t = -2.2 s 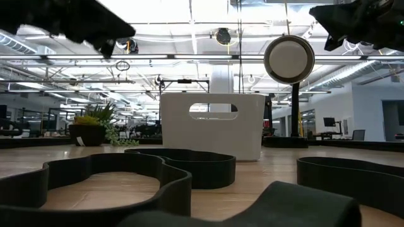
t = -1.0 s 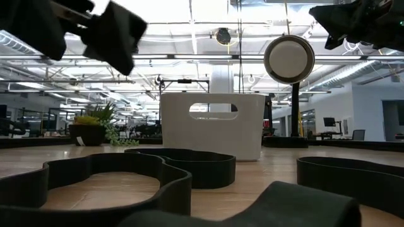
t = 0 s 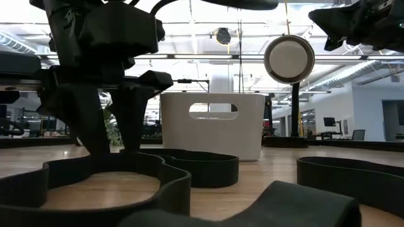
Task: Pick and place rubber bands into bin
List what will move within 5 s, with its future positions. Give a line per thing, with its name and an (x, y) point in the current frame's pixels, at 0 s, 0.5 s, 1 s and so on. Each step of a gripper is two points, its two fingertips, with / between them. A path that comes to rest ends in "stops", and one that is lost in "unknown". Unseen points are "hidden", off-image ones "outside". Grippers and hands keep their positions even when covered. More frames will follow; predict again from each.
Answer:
black rubber band: (181, 166) (189, 145) (142, 35) (120, 43) (97, 55) (85, 60) (109, 44) (166, 50) (207, 90) (205, 113) hidden
robot's left gripper: (140, 153)/(117, 161) (131, 155)/(129, 156) (149, 14)/(149, 14) outside (106, 19)/(106, 19) (93, 25)/(93, 25) (106, 13)/(106, 13) (170, 13)/(170, 13) (207, 77)/(207, 77) (203, 89)/(204, 87) (176, 40)/(176, 40)
robot's right gripper: (301, 23)/(301, 23) (301, 23)/(301, 23) (301, 24)/(301, 24) (301, 25)/(301, 25) (300, 29)/(300, 29) (300, 31)/(300, 31) (299, 31)/(299, 31) (296, 35)/(296, 35) stops

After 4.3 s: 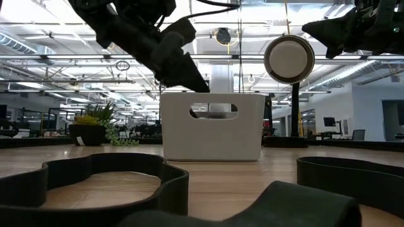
black rubber band: (357, 183) (357, 183) (357, 183) (357, 183) (357, 183) (357, 183) (357, 183) (357, 183) (359, 183) (365, 185) (317, 101)
robot's left gripper: (204, 88)/(204, 87) (194, 58)/(193, 56) (141, 34)/(141, 34) (114, 46)/(114, 46) (112, 47)/(112, 47) (112, 42)/(112, 42) (112, 43)/(111, 42) (112, 43)/(112, 42) (113, 43)/(111, 42) (113, 45)/(111, 44) (112, 49)/(112, 48)
robot's right gripper: (296, 35)/(296, 35) (296, 35)/(296, 35) (296, 36)/(296, 36) (296, 38)/(296, 38) (296, 40)/(296, 40) (300, 20)/(300, 20) outside (302, 65)/(270, 72) (303, 147)/(270, 141) (310, 168)/(298, 166) (251, 46)/(251, 46)

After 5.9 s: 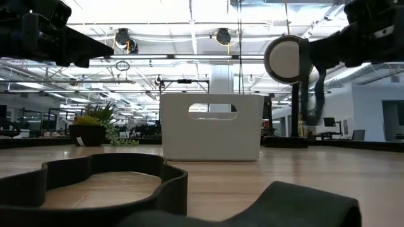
black rubber band: (312, 83) (311, 82) (296, 61) (232, 76) (213, 92) hidden hidden hidden hidden hidden hidden
robot's right gripper: (293, 41)/(293, 41) (292, 49)/(292, 49) (270, 24)/(270, 24) (213, 31)/(213, 31) (206, 61)/(205, 63) (206, 58)/(205, 63) (222, 23)/(222, 23) (266, 9)/(266, 9) (289, 15)/(289, 15) (297, 23)/(297, 23) (298, 29)/(298, 29)

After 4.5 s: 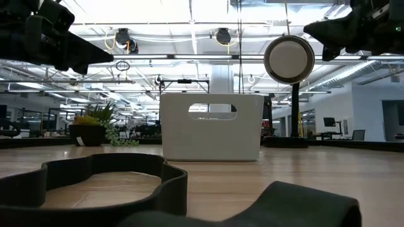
black rubber band: (95, 192) (95, 192) (95, 192) (94, 191) (93, 180) (89, 125) (85, 69) (104, 74) (129, 42) (190, 85) (210, 106)
robot's left gripper: (113, 56)/(112, 56) (119, 47)/(118, 46) (134, 71)/(129, 69) (152, 135)/(128, 135) (141, 160)/(129, 163) (146, 75)/(146, 75) (117, 35)/(116, 35) (115, 55)/(115, 55) (156, 25)/(156, 25) (204, 81)/(204, 81) (201, 89)/(202, 88)
robot's right gripper: (297, 23)/(297, 23) (298, 29)/(298, 29) (298, 29)/(298, 29) (298, 30)/(298, 30) (298, 30)/(298, 30) (298, 31)/(298, 31) (298, 31)/(298, 31) (296, 34)/(296, 34) stops

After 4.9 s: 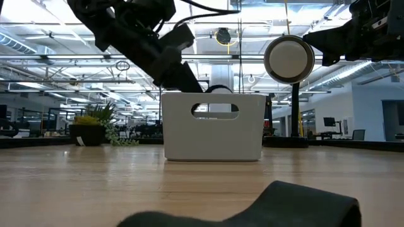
black rubber band: (211, 103) (205, 117) hidden hidden hidden hidden hidden hidden hidden hidden hidden
robot's left gripper: (201, 94)/(201, 94) (186, 68)/(186, 66) (155, 39)/(155, 39) (127, 43)/(127, 43) (106, 39)/(106, 39) (93, 50)/(93, 50) (89, 49)/(89, 49) (88, 56)/(88, 56) stops
robot's right gripper: (297, 34)/(297, 34) (297, 32)/(297, 32) (297, 33)/(297, 33) (306, 25)/(306, 25) (304, 33)/(304, 33) (304, 40)/(304, 40) (303, 43)/(303, 43) (302, 47)/(302, 47) stops

